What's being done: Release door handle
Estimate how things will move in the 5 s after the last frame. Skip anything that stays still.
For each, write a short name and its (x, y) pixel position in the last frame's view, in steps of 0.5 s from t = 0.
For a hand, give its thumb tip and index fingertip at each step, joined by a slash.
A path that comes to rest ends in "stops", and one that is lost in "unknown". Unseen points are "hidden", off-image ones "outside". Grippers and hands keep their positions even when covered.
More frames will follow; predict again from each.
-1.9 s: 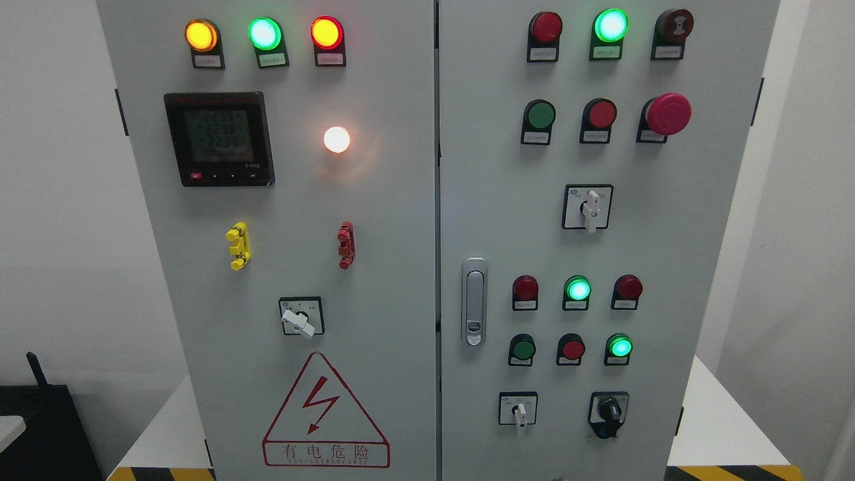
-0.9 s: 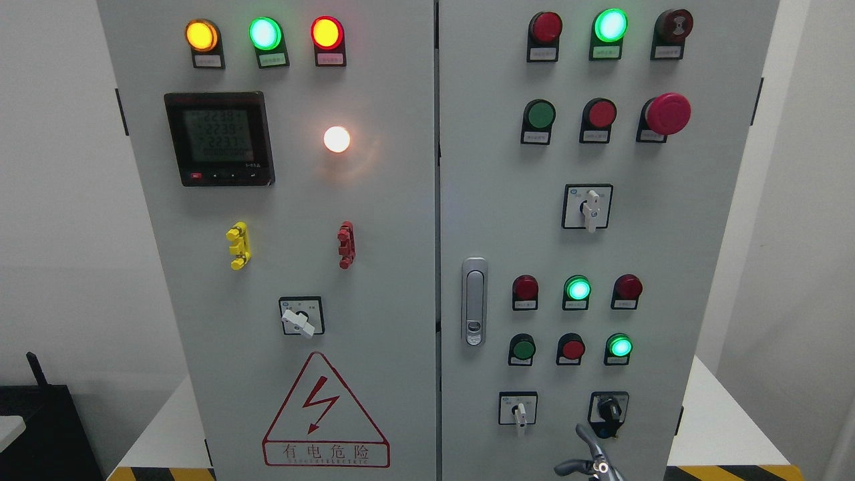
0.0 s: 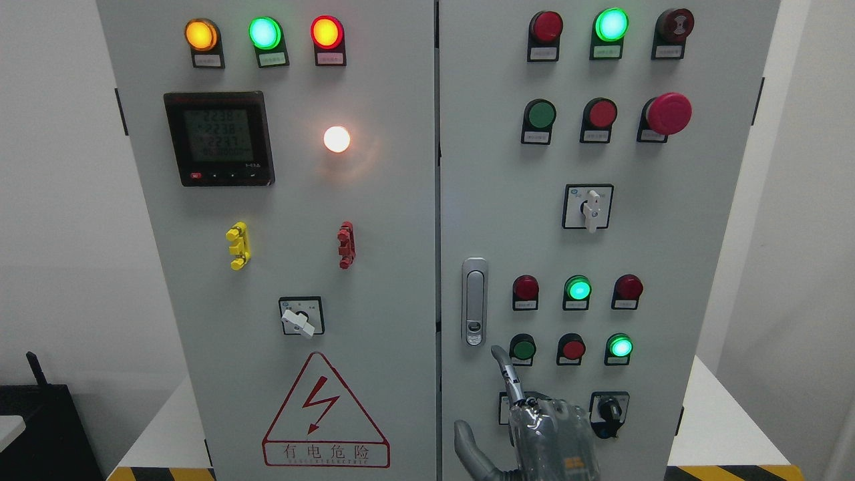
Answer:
grey robot hand: (461, 422)/(494, 347) (448, 412)/(477, 341) (445, 406)/(473, 336) (444, 405)/(472, 335) (444, 408)/(472, 335) (444, 409)/(472, 336) (446, 407)/(473, 336) (451, 402)/(479, 332) (460, 391)/(484, 349) (465, 371)/(493, 367) (464, 354)/(503, 377)

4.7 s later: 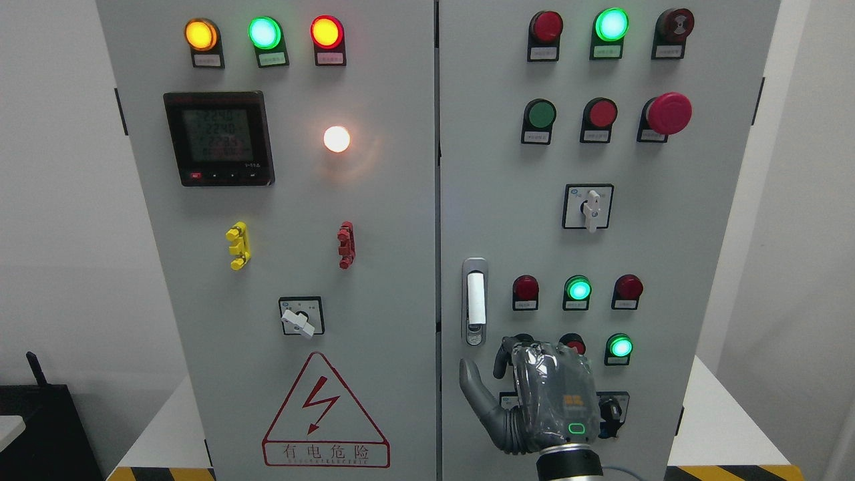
grey robot hand: (466, 359)/(498, 373) (463, 349)/(506, 379) (464, 337)/(510, 372) (463, 328)/(509, 365) (461, 324)/(507, 360) (461, 323)/(506, 358) (461, 321)/(507, 358) (463, 320)/(509, 358) (467, 318)/(511, 357) (469, 317)/(515, 357) (472, 316)/(519, 356)

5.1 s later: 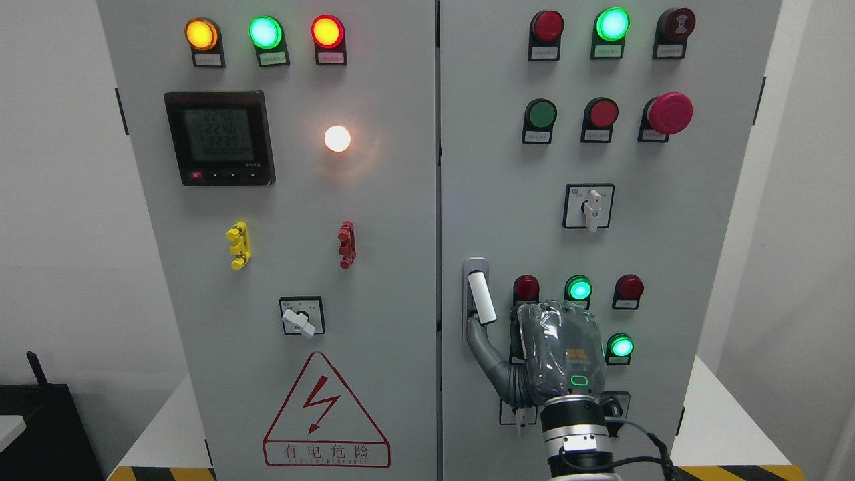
grey robot hand: (473, 315)/(520, 355) (479, 315)/(525, 354) (485, 314)/(529, 352) (488, 314)/(532, 351) (494, 314)/(537, 350) (499, 312)/(542, 348) (504, 309)/(546, 344) (508, 305)/(549, 341) (510, 302)/(552, 337) (512, 301)/(553, 335) (516, 302)/(554, 343)

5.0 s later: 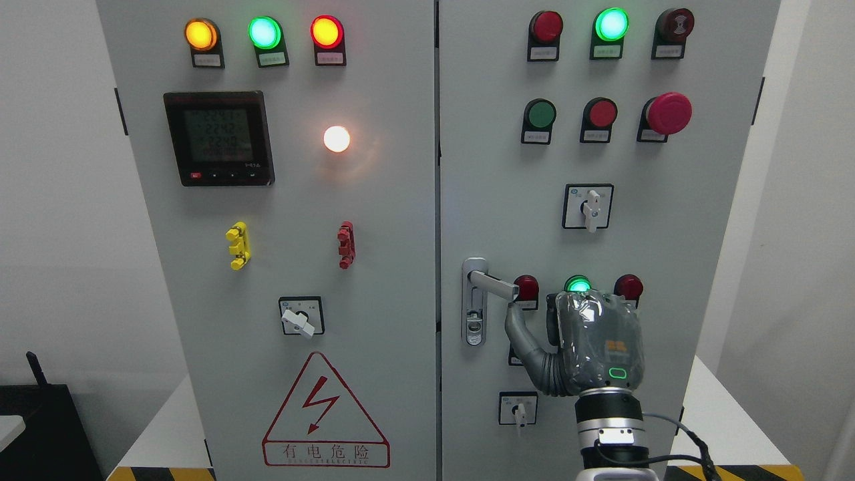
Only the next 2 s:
grey robot hand: (516, 302)/(554, 343) (536, 330)/(566, 342) (557, 358)/(577, 341) (576, 380)/(594, 331) (586, 375)/(625, 297)

